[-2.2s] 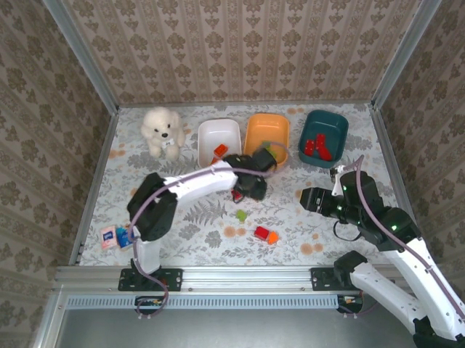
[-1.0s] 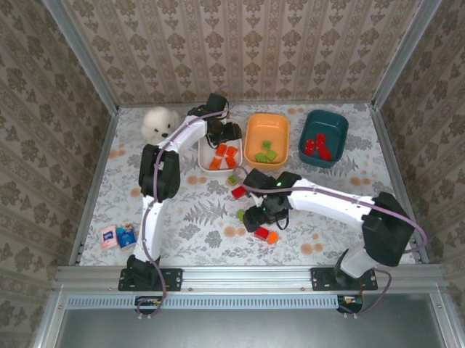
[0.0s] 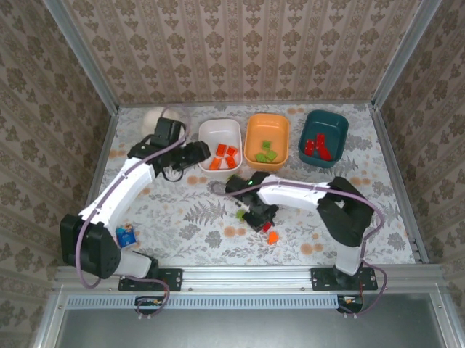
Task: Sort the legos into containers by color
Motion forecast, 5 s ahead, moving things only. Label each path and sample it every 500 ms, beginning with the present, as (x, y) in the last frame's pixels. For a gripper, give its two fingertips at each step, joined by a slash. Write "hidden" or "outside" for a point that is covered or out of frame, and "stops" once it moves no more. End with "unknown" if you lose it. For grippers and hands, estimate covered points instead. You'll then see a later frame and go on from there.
red lego brick: (264, 225) (317, 143) (315, 128) stops
green lego brick: (241, 215) (241, 215) (241, 215) (241, 215) hidden hidden hidden hidden (259, 152) stops
robot's left gripper: (193, 161)/(207, 154) (215, 195)/(230, 194) (220, 195)/(236, 198) (229, 198)/(245, 204) (231, 204)/(246, 212) (234, 213)/(246, 221) (242, 205)/(248, 209) (254, 143)/(261, 145) (253, 143)/(262, 144) (252, 139)/(265, 138) (191, 176)/(206, 170)
robot's right gripper: (260, 226)/(266, 220) (311, 137)/(319, 139) (313, 123)/(319, 126) (311, 119)/(322, 125) (299, 114)/(313, 120) (312, 162)/(325, 170) (311, 169)/(324, 177) (310, 170)/(323, 177) (312, 174)/(325, 182) (300, 179)/(315, 185) (241, 204)/(265, 196)

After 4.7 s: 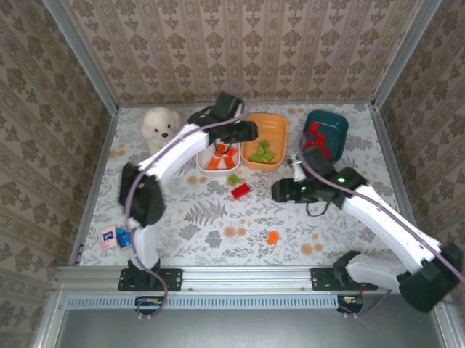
red lego brick: (240, 191) hidden (240, 191) (241, 193) (265, 178) (325, 142) (330, 135) (333, 136) hidden hidden (333, 136)
robot's left gripper: (238, 136)/(253, 134) (178, 202)/(193, 194) (169, 212)/(183, 204) (168, 214)/(183, 207) (183, 209)/(198, 204) (221, 193)/(237, 195) (236, 189)/(251, 194) (255, 205)/(268, 217) (266, 227)/(277, 243) (270, 232)/(277, 243) (267, 223)/(271, 229)
robot's right gripper: (275, 194)/(292, 194) (236, 197)/(257, 193) (228, 188)/(250, 194) (237, 189)/(248, 195) (262, 174)/(268, 176) (326, 126)/(332, 129) (330, 129)/(336, 131) (325, 122)/(339, 126) (327, 123)/(344, 131) (331, 141)/(349, 149) (330, 143)/(348, 152)

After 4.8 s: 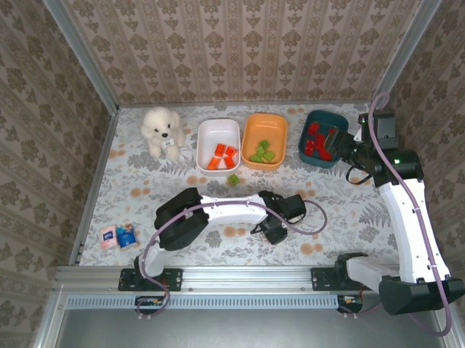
green lego brick: (233, 179) (233, 179) (233, 179) (233, 179) hidden hidden hidden hidden (265, 136) stops
robot's left gripper: (271, 231)/(275, 238) (250, 171)/(257, 175) (222, 127)/(229, 128) (221, 135)/(232, 134) (204, 131)/(218, 126) (174, 176)/(189, 170) (172, 189)/(187, 182) (193, 197)/(208, 194) (195, 192)/(211, 189) (191, 190)/(208, 187) (169, 187)/(194, 179)
robot's right gripper: (331, 143)/(349, 152) (325, 144)/(342, 152) (282, 155)/(297, 160) (251, 182)/(268, 182) (234, 193)/(252, 184) (229, 187)/(243, 179) (232, 182)/(238, 179) (250, 167)/(257, 164) (256, 130)/(263, 130) (258, 135)/(271, 137) (279, 112)/(307, 117)

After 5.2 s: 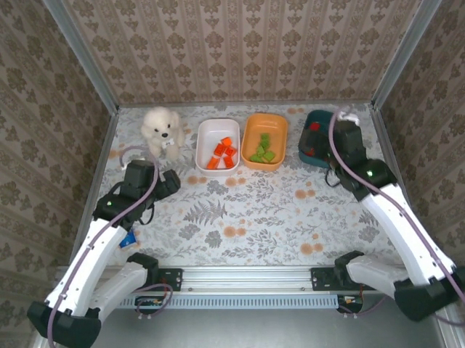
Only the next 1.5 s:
robot's left gripper: (146, 190)/(172, 178) (120, 196)/(148, 191) (132, 180)/(157, 176) (136, 172)/(161, 169)
robot's right gripper: (310, 134)/(340, 142) (335, 184)/(364, 192) (328, 169)/(354, 175) (320, 163)/(345, 167)

